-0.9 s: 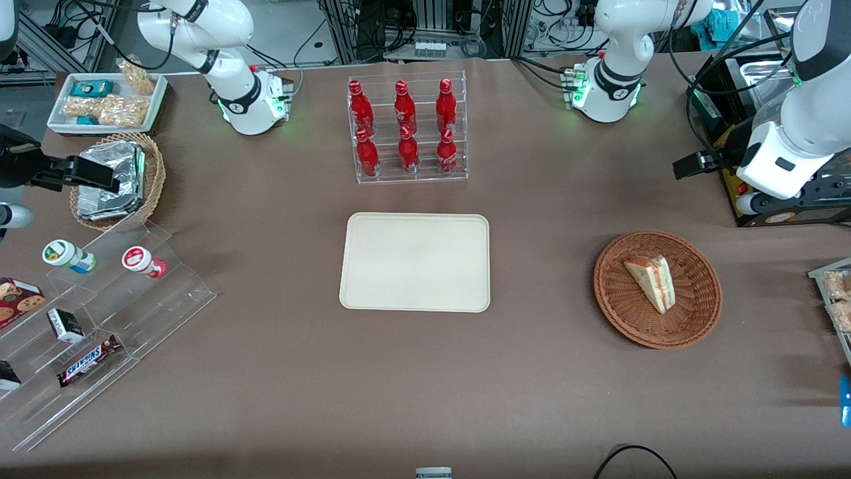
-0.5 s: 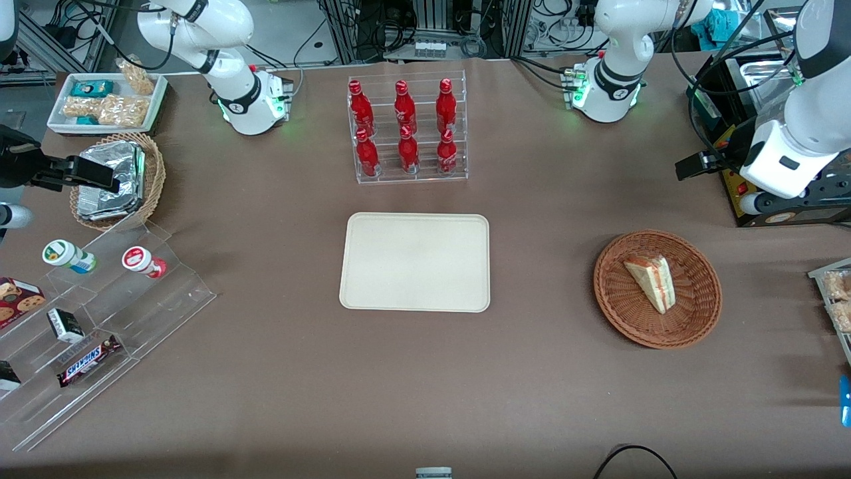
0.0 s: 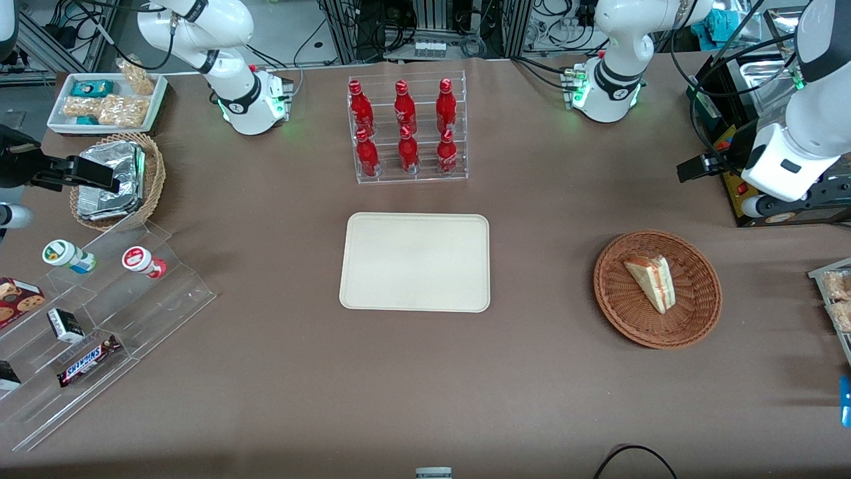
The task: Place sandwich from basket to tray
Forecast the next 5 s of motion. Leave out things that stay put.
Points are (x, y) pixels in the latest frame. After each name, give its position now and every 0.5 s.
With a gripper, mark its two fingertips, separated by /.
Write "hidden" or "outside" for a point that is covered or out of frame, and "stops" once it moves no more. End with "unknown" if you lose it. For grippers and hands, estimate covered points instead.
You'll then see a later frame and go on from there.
triangular sandwich: (652, 282) (652, 282) (652, 282) (652, 282) (652, 282) (652, 282) (638, 280) (613, 277) (531, 260) (451, 249) (425, 252)
gripper: (682, 177)/(732, 164) (677, 180)/(724, 163) (650, 224)/(688, 209) (638, 260)/(671, 246) (634, 270)/(665, 256) (638, 270)/(662, 259) (646, 269)/(655, 265) (623, 262)/(631, 260) (521, 234)/(530, 233) (443, 222)/(452, 221) (414, 235)/(425, 234)

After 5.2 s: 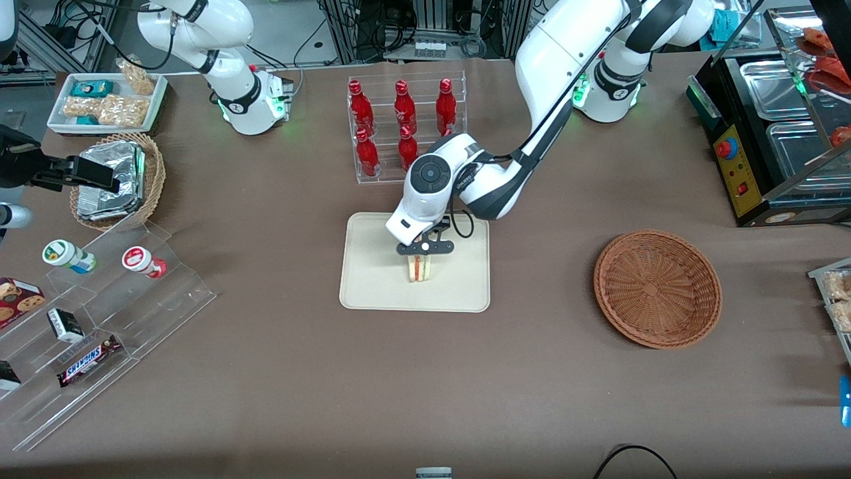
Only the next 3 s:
gripper: (411, 235)/(424, 235) (403, 236)/(434, 234) (410, 243)/(445, 237) (465, 240)/(505, 227) (569, 225)/(613, 211) (689, 165)/(737, 157) (702, 164)/(752, 156)

